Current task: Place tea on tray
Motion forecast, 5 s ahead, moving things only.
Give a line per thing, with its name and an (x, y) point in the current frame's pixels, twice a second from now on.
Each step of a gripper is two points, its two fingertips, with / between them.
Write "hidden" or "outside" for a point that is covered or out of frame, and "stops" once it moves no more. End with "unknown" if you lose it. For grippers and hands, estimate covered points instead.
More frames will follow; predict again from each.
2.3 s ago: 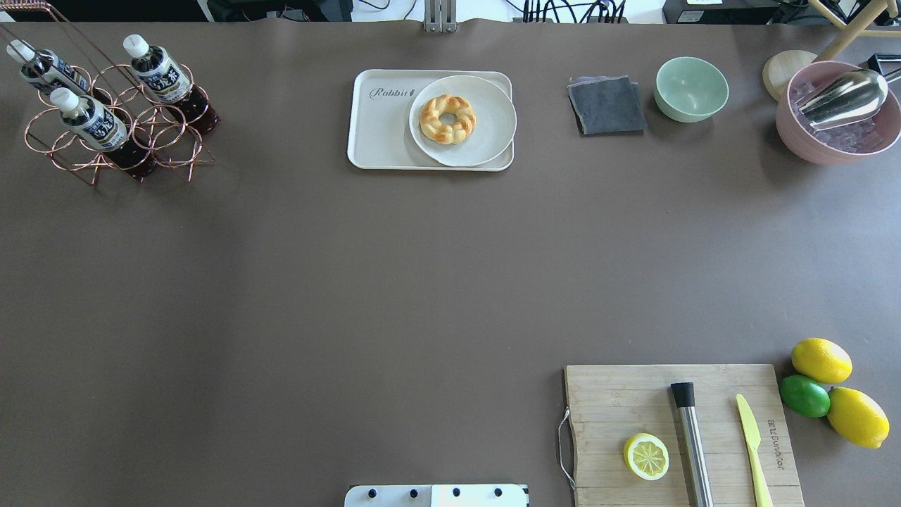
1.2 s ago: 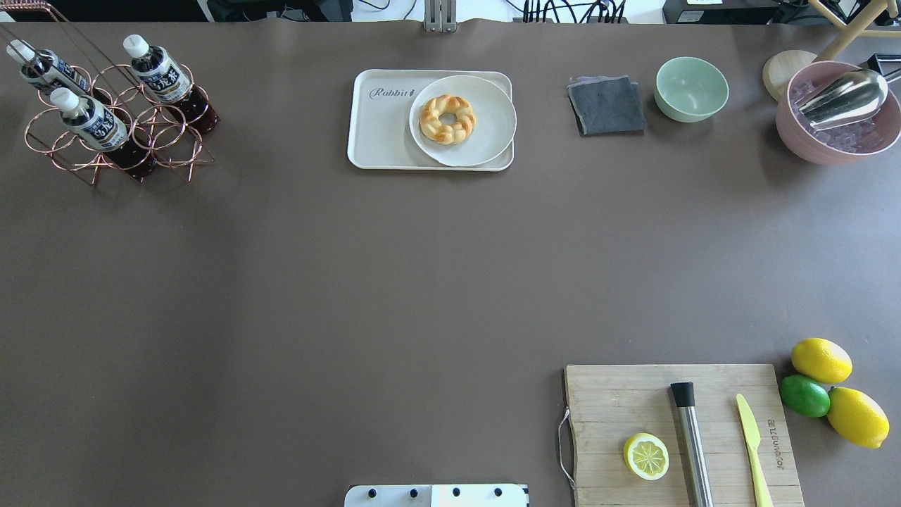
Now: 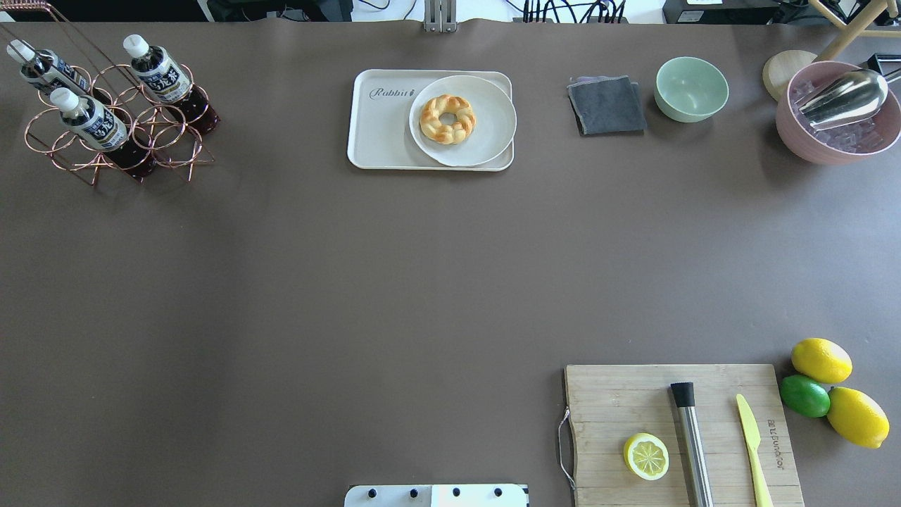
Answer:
left gripper: outside outside outside outside (11, 127)/(4, 118) (51, 120)/(43, 106) (73, 115)/(64, 100) (80, 113)/(72, 98) (83, 110)/(75, 97) (78, 104)/(72, 93) (78, 98)/(72, 86)

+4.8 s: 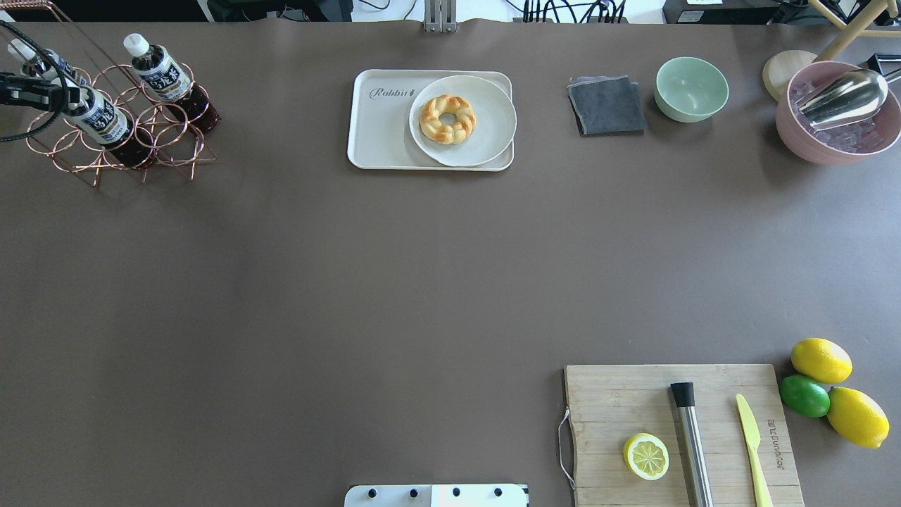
dark tea bottle with white cap: (107, 125) (97, 112) (56, 76) (75, 91) (194, 134) (315, 185) (428, 254) (438, 262) stops
left gripper: (79, 100)/(73, 89) (63, 84)/(58, 72) (5, 35)/(0, 22) (19, 45)/(14, 30) (156, 93)/(152, 78) (302, 153)/(300, 138) (458, 241)/(455, 227) (469, 257)/(466, 243) (473, 252)/(472, 234) (422, 218)/(420, 202) (303, 163)/(300, 148)
right gripper: outside outside outside outside outside outside outside outside (760, 142)/(815, 132) (639, 143)/(699, 140) (493, 184)/(561, 191)

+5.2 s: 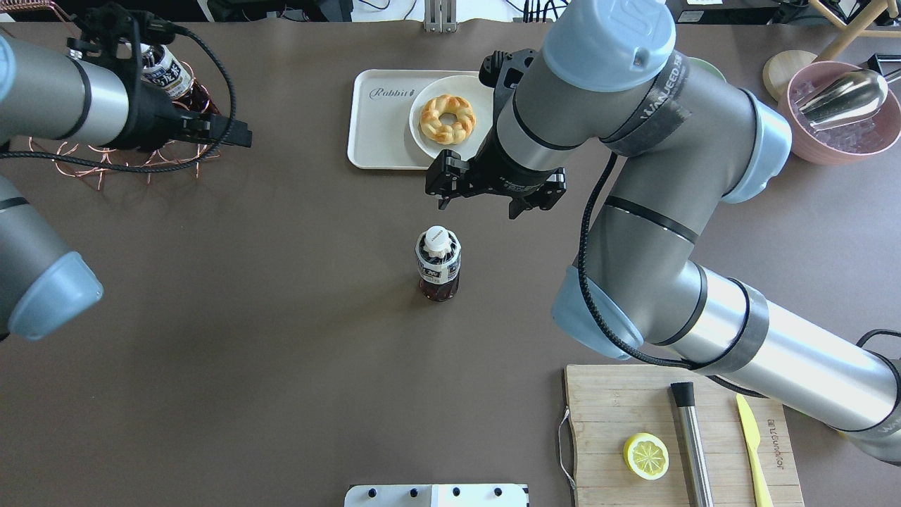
dark tea bottle with white cap: (438, 263) (438, 263) (438, 263) (437, 263) (418, 214) (396, 154) hidden hidden hidden (377, 87) (377, 87)
left gripper: (252, 141)/(248, 127) (171, 133)/(168, 120) (135, 145)/(132, 134) (128, 151)/(125, 140) outside outside outside outside outside outside outside
right gripper: (442, 206)/(512, 215) (421, 230)/(491, 239) (411, 246)/(473, 255) (421, 245)/(453, 250) (403, 192)/(429, 197) (378, 127)/(404, 132) (360, 67)/(386, 71) (356, 42)/(381, 46) (357, 43)/(382, 47) (358, 46)/(383, 51) outside

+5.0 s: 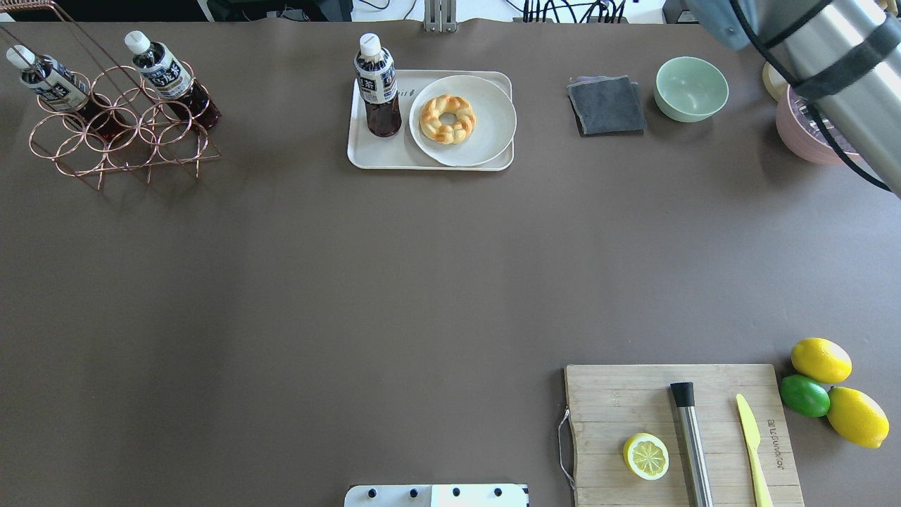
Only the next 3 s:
right gripper: outside (805, 110)/(850, 93) (867, 107)/(892, 98) outside outside outside outside

